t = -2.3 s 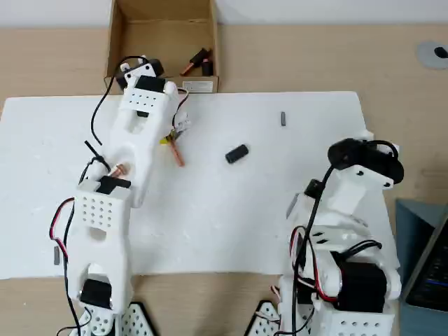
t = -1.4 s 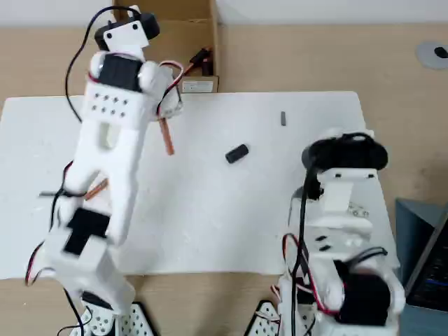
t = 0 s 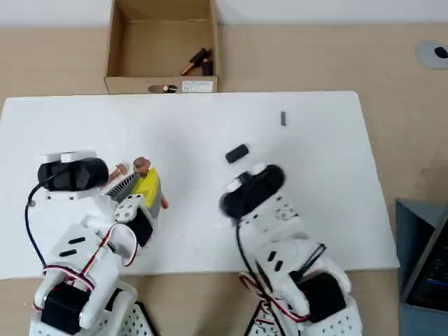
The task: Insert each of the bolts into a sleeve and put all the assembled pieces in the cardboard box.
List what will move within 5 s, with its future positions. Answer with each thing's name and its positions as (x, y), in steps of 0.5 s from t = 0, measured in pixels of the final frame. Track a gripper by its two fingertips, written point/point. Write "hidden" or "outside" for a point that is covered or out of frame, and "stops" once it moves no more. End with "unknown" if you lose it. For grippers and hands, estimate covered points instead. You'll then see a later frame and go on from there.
copper bolt: (151, 181) (157, 176) (166, 178) (175, 191) (180, 204) (183, 206) hidden (219, 186) (234, 170) hidden hidden
left gripper: (140, 172)/(153, 168) (145, 169)/(159, 163) (154, 171)/(168, 165) (165, 185)/(180, 180) (172, 201)/(189, 196) (174, 198)/(196, 197) (153, 185)/(173, 185) (116, 181)/(125, 179) (105, 192)/(113, 190) (107, 197)/(114, 195) (107, 198)/(115, 196)
right gripper: (227, 206)/(244, 194) (205, 215)/(220, 203) (192, 220)/(206, 207) (191, 220)/(205, 207) (191, 220)/(205, 207) (192, 220)/(206, 207) (199, 218)/(213, 205) (218, 205)/(233, 193) (224, 158)/(240, 148) (207, 78)/(222, 70) (192, 65)/(206, 56)

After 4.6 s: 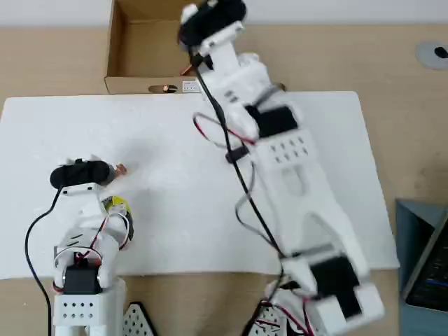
right gripper: (204, 62)/(218, 55) (189, 65)/(202, 56) (175, 68)/(186, 57) (160, 71)/(170, 59) (157, 75)/(170, 44) (173, 71)/(189, 40) (197, 74)/(218, 50) (220, 87)/(246, 71) (236, 114)/(263, 109) (234, 150)/(260, 155) (227, 155)/(254, 152)

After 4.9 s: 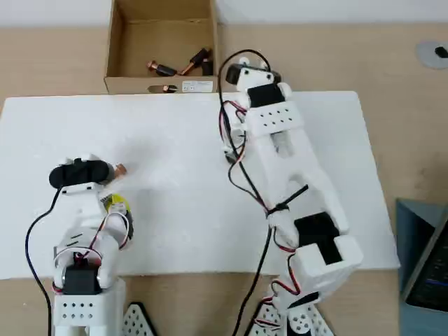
black sleeve: (237, 153) (235, 154) (234, 154) hidden hidden (225, 146) (227, 148) (229, 150) (227, 149) (227, 132) hidden
right gripper: (228, 155)/(255, 152) (222, 154)/(250, 151) (217, 154)/(245, 150) (213, 150)/(242, 146) (212, 145)/(240, 142) (211, 145)/(238, 141) (214, 146)/(239, 142) (216, 147)/(239, 144) (216, 146)/(236, 145) (214, 127)/(235, 128) (235, 119)/(257, 120)

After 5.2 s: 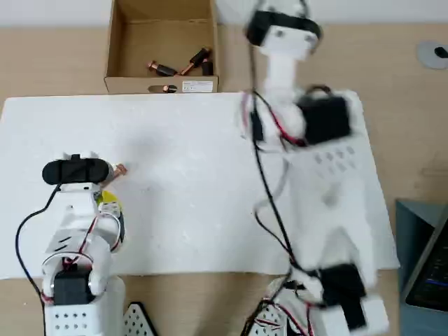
copper bolt: (110, 179) (110, 179) (110, 179) (110, 179) (110, 179) (109, 183) (105, 186) (107, 160) (123, 139) (131, 148) (129, 167)
black sleeve: hidden hidden (307, 192) (317, 193) (321, 194) (322, 194) (322, 194) (321, 194) (320, 194) hidden hidden
left gripper: (99, 193)/(106, 190) (92, 186)/(100, 183) (94, 177)/(110, 179) (95, 172)/(115, 180) (97, 174)/(119, 181) (101, 180)/(121, 185) (100, 180)/(113, 183) (103, 151)/(114, 153) (118, 130)/(130, 131) (126, 142)/(138, 142) (125, 167)/(138, 165)
right gripper: (249, 124)/(270, 125) (292, 158)/(314, 165) (293, 185)/(315, 191) (302, 192)/(325, 199) (306, 192)/(329, 200) (307, 192)/(330, 200) (306, 192)/(329, 200) (306, 193)/(329, 200) (305, 194)/(329, 199) (293, 195)/(316, 196) (275, 195)/(296, 191)

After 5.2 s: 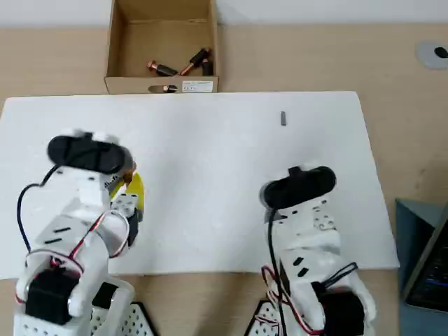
copper bolt: (128, 175) (126, 179) (131, 169) (137, 156) (153, 162) (169, 172) (175, 179) (174, 177) (182, 185) (190, 194) (196, 200)
left gripper: (125, 177)/(137, 174) (122, 181)/(136, 176) (127, 169)/(141, 162) (128, 156)/(142, 148) (142, 160)/(157, 153) (157, 169)/(173, 163) (164, 176)/(179, 170) (163, 173)/(179, 168) (172, 181)/(188, 177) (180, 188)/(197, 187) (164, 176)/(188, 176)
right gripper: (267, 195)/(288, 190) (240, 198)/(258, 188) (219, 205)/(237, 193) (209, 210)/(224, 197) (201, 210)/(216, 197) (196, 208)/(211, 195) (195, 206)/(211, 192) (195, 206)/(211, 193) (195, 209)/(211, 195) (195, 211)/(211, 197) (196, 213)/(211, 199)

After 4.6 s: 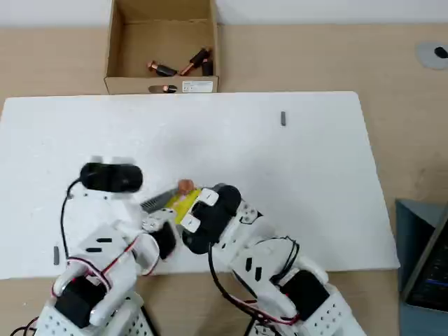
copper bolt: (191, 196) (197, 201) hidden hidden hidden hidden (248, 91) (226, 35) (207, 32) (189, 54) (181, 67)
black sleeve: hidden hidden hidden hidden hidden hidden (257, 116) hidden (213, 30) hidden (185, 68)
left gripper: (182, 190)/(199, 189) (160, 173)/(185, 173) (140, 174)/(163, 173) (121, 186)/(137, 184) (103, 197)/(111, 195) stops
right gripper: (195, 211)/(211, 197) (196, 213)/(212, 199) (208, 207)/(224, 195) (227, 196)/(244, 186) (246, 186)/(265, 178) (245, 148)/(266, 140) (239, 102)/(260, 95) (219, 46)/(237, 39) (201, 40)/(218, 34) (184, 60)/(202, 49) (182, 61)/(209, 38)

